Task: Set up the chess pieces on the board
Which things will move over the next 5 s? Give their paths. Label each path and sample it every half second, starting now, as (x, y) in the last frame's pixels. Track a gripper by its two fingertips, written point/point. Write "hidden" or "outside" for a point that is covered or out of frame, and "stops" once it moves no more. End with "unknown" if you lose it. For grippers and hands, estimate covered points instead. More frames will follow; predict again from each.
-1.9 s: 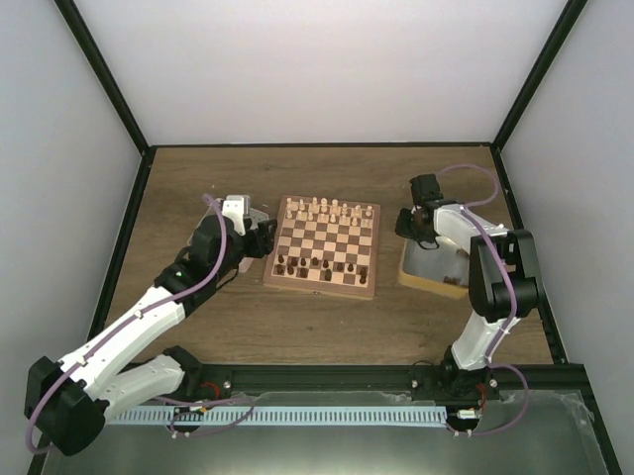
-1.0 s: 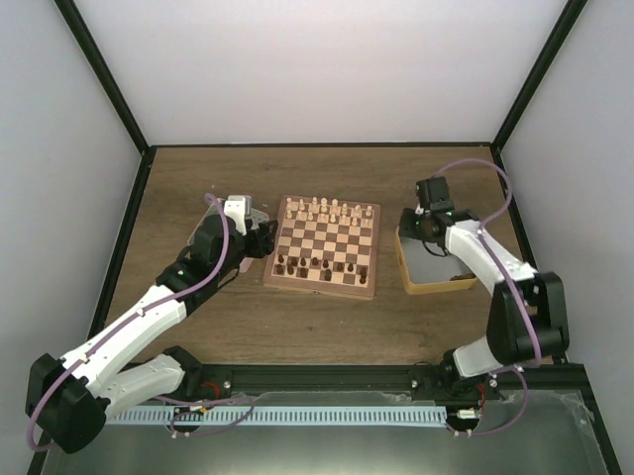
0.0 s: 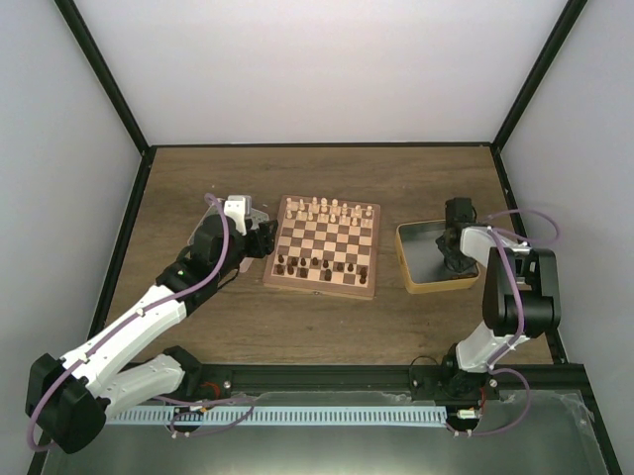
dark chess bishop: hidden hidden hidden hidden (391, 226) (317, 226) (311, 225) (311, 221) (308, 212) (306, 211) (303, 213)
robot's left gripper: (252, 221)/(277, 222) (252, 221)/(277, 222) (252, 221)/(277, 222) (253, 221)/(277, 222) (272, 217)/(295, 221) (304, 216)/(315, 215) (311, 219)/(315, 217) (310, 215)/(312, 214) (305, 209)/(306, 206) (302, 207)/(302, 203) (300, 209)/(299, 205)
robot's right gripper: (454, 251)/(460, 260) (455, 237)/(462, 246) (454, 245)/(459, 253) (448, 247)/(451, 250) (379, 213)/(381, 214) (314, 226)/(315, 224) (312, 230)/(312, 228) (311, 229)/(314, 222) (308, 219)/(311, 220) (309, 210)/(309, 213) (305, 217)/(306, 220)

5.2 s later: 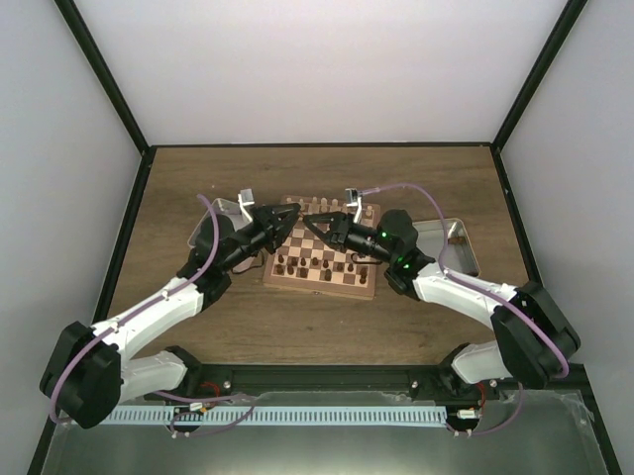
dark chess bishop: (302, 214) (315, 225) (337, 242) hidden hidden (338, 278) (338, 278) (339, 274) stops
robot's left gripper: (299, 210)/(299, 206) (299, 220)/(300, 208) (256, 221)/(278, 213) (238, 214)/(266, 213) stops
robot's right gripper: (304, 219)/(305, 221) (305, 220)/(307, 221) (340, 244)/(343, 244) (349, 263)/(352, 262) (343, 275)/(346, 274) (339, 281)/(343, 280) (338, 279)/(341, 278) (337, 274)/(341, 274) (333, 257)/(342, 255) (431, 237)/(448, 248) (448, 236)/(456, 249)

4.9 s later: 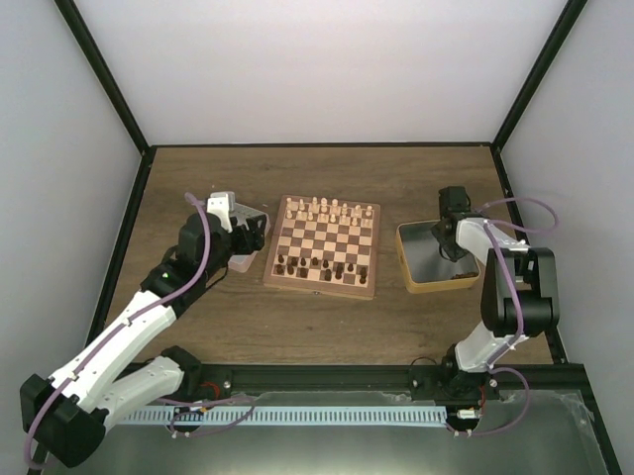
dark chess knight: hidden hidden hidden (334, 228) (324, 232) (315, 236) (312, 227) (307, 215) (303, 213) (302, 209) hidden
robot's left gripper: (237, 219)/(265, 217) (236, 218)/(265, 217) (239, 216)/(266, 216) (271, 213)/(291, 221) (303, 225)/(312, 225) (313, 226)/(315, 226) (310, 219)/(311, 218) (304, 207)/(304, 205) (302, 207)/(302, 205) (268, 217)/(282, 207) (224, 210)/(257, 207)
robot's right gripper: (448, 236)/(457, 249) (449, 236)/(453, 244) (448, 231)/(449, 233) (358, 218)/(359, 218) (321, 237)/(322, 235) (314, 240)/(314, 238) (315, 247)/(316, 239) (311, 215)/(313, 214) (305, 217)/(306, 217) (321, 224)/(322, 224) (352, 276)/(354, 276)

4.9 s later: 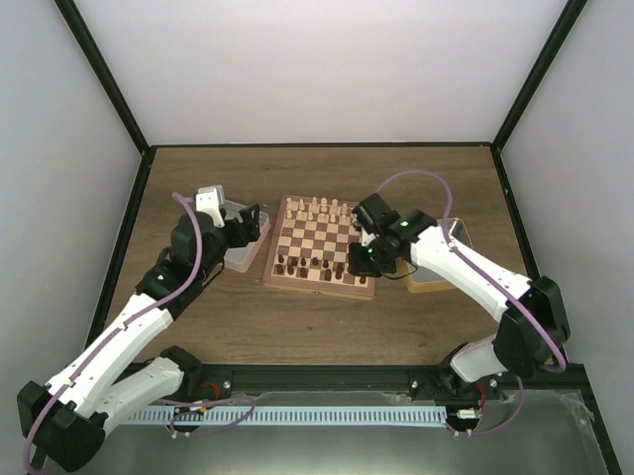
yellow metal tin: (437, 256) (437, 256) (437, 256) (437, 256) (437, 256) (437, 256) (418, 247) (418, 241) (425, 236) (432, 231) (432, 231)
tall dark chess piece: hidden hidden hidden hidden (462, 277) hidden hidden hidden (454, 238) (458, 226) hidden
robot's right gripper: (353, 272)/(355, 272) (351, 282)/(353, 282) (350, 280)/(352, 280) (343, 272)/(353, 270) (409, 249)/(431, 259) (432, 274)/(449, 291) (433, 269)/(439, 273) (459, 247)/(472, 255) (467, 228)/(473, 230) (467, 204)/(475, 208) (456, 225)/(462, 228)

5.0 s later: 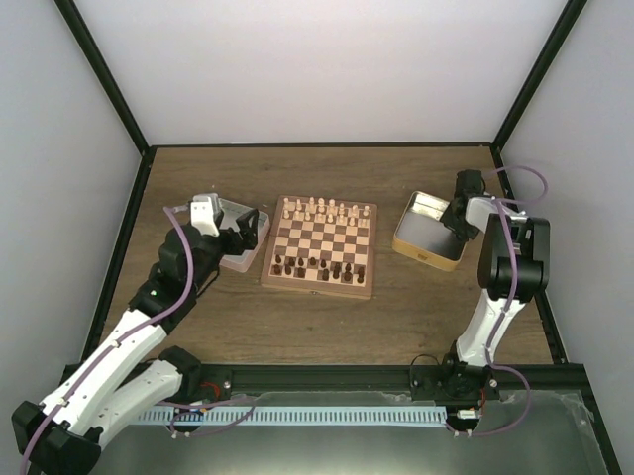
tall dark chess piece: hidden hidden hidden (319, 237) (306, 240) (300, 239) (300, 225) (297, 208) (292, 200) stops
robot's left gripper: (223, 211)/(257, 211) (227, 212)/(261, 212) (259, 212)/(287, 223) (290, 224)/(304, 226) (302, 233)/(307, 230) (303, 233)/(305, 232) (297, 216)/(299, 215) (287, 193)/(288, 192) (284, 189)/(284, 188) (285, 193)/(285, 192) (276, 200)/(281, 195)
robot's right gripper: (456, 224)/(462, 228) (453, 222)/(457, 225) (390, 198)/(393, 198) (316, 245)/(316, 243) (304, 249)/(305, 247) (302, 245)/(302, 243) (307, 241)/(311, 236) (313, 211)/(312, 214) (299, 204)/(298, 208) (295, 203)/(293, 207) (293, 204)/(293, 205)

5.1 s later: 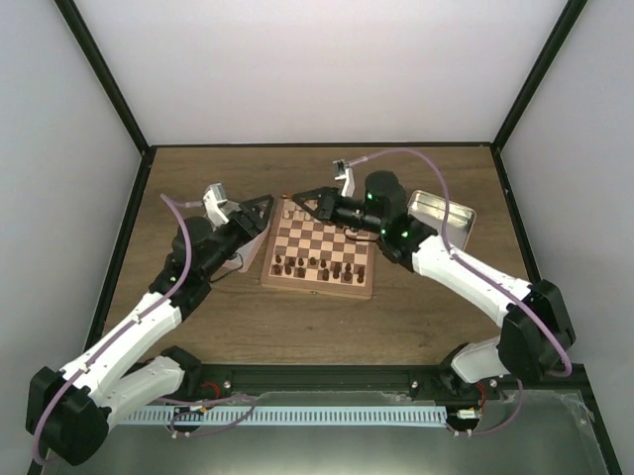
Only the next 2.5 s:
tall dark chess piece: (289, 197) hidden hidden (311, 271) stops
robot's left gripper: (259, 207)/(272, 197) (228, 221)/(261, 210) (229, 221)/(263, 215) (226, 220)/(261, 215) (225, 221)/(260, 216) (202, 217)/(237, 215)
robot's right gripper: (294, 199)/(296, 200) (311, 258)/(315, 257) (313, 271)/(317, 270) (311, 273)/(315, 272) (304, 271)/(318, 265) (351, 237)/(381, 236)

